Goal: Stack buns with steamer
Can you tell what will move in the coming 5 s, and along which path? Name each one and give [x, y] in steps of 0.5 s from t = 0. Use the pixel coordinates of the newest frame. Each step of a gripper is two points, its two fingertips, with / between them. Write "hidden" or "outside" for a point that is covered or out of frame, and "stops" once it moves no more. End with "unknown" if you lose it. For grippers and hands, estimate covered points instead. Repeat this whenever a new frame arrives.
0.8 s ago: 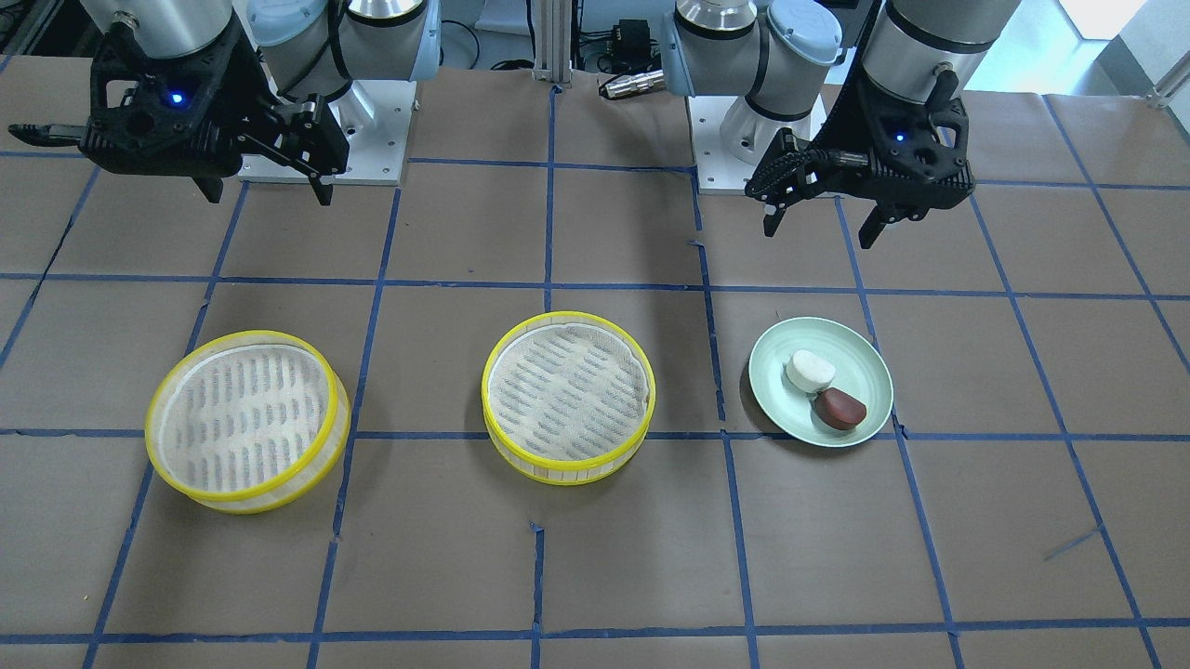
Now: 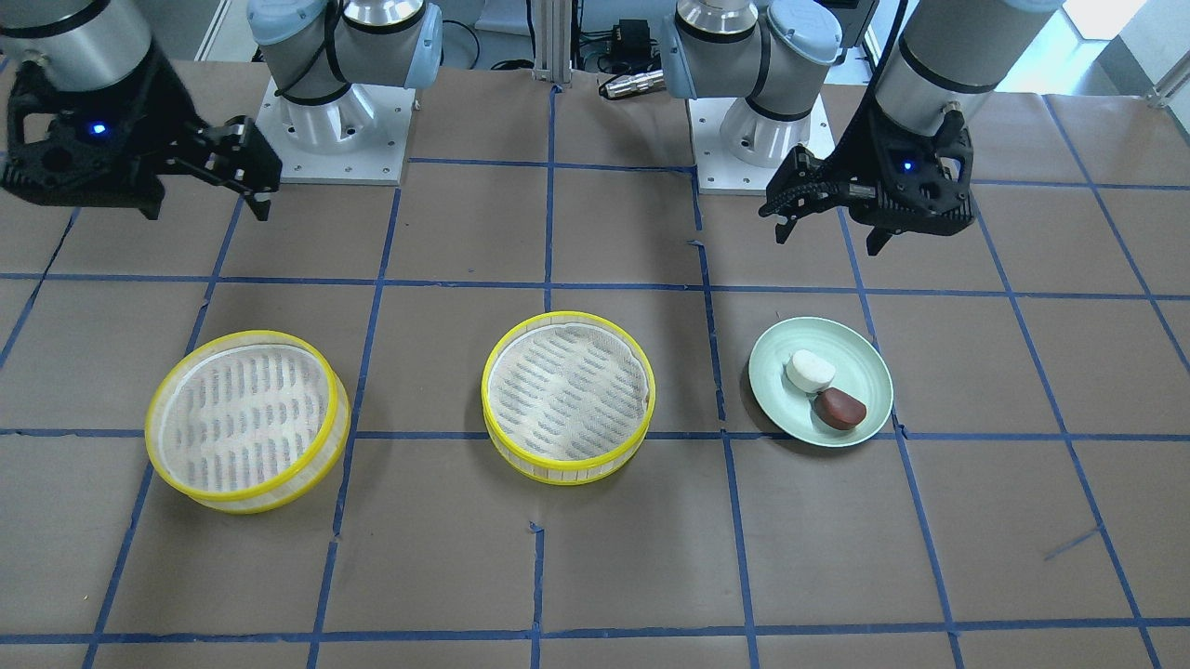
yellow-rimmed steamer tray: [247, 420] [247, 420] [248, 416] [248, 409] [249, 402] [259, 395] [270, 389] [305, 386] [376, 388] [474, 386] [546, 383]
white bun: [809, 368] [809, 368] hidden hidden hidden hidden hidden [585, 374] [554, 393] hidden hidden
robot's left gripper: [864, 249]/[781, 239] [889, 328]/[816, 327] [871, 357]/[805, 362] [844, 362]/[784, 366] [824, 369]/[807, 371] [799, 341]/[795, 342] [635, 334]/[632, 334] [571, 367]/[551, 370] [706, 392]/[640, 393] [849, 396]/[781, 390] [862, 401]/[797, 395]
robot's right gripper: [270, 210]/[169, 208] [193, 286]/[108, 290] [169, 378]/[96, 384] [172, 395]/[142, 398] [150, 399]/[143, 400] [140, 389]/[134, 390] [167, 385]/[160, 386] [237, 383]/[230, 384] [276, 381]/[268, 382] [386, 376]/[378, 376] [452, 370]/[445, 370]

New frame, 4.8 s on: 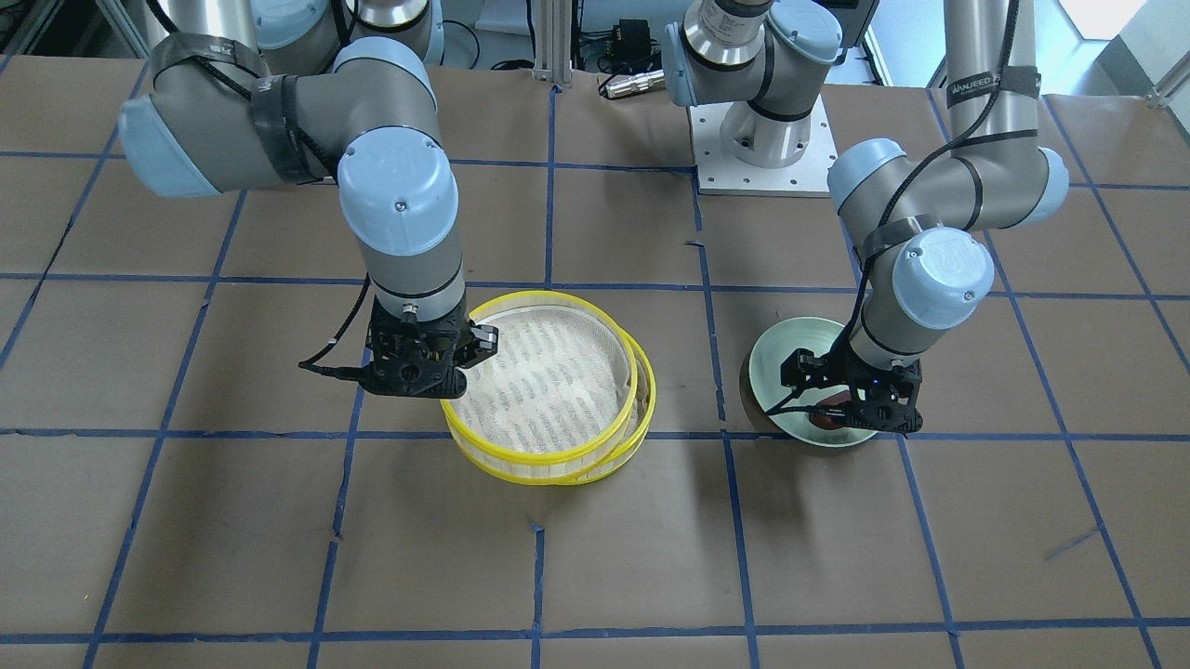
yellow-rimmed steamer tray: [541, 385] [555, 379] [567, 374] stops
brown bun: [833, 409] [837, 414] [838, 416] [810, 387] [780, 362] [736, 357] [682, 359] [618, 366] [556, 373] stops
robot's left gripper: [862, 398]/[796, 391] [854, 403]/[801, 398] [846, 408]/[835, 407] [851, 368]/[844, 368] [777, 346]/[770, 346] [723, 341]/[716, 341] [696, 338]/[690, 339] [617, 345]/[611, 345] [623, 353]/[580, 358] [779, 334]/[702, 336] [893, 202]/[807, 201]
robot's right gripper: [440, 371]/[433, 371] [464, 368]/[457, 367] [474, 361]/[467, 361] [474, 359]/[468, 358] [477, 362]/[470, 361] [479, 363]/[472, 362] [500, 365]/[438, 361] [420, 305]/[336, 296] [365, 180]/[273, 168] [355, 179]/[258, 173] [355, 178]/[258, 174]

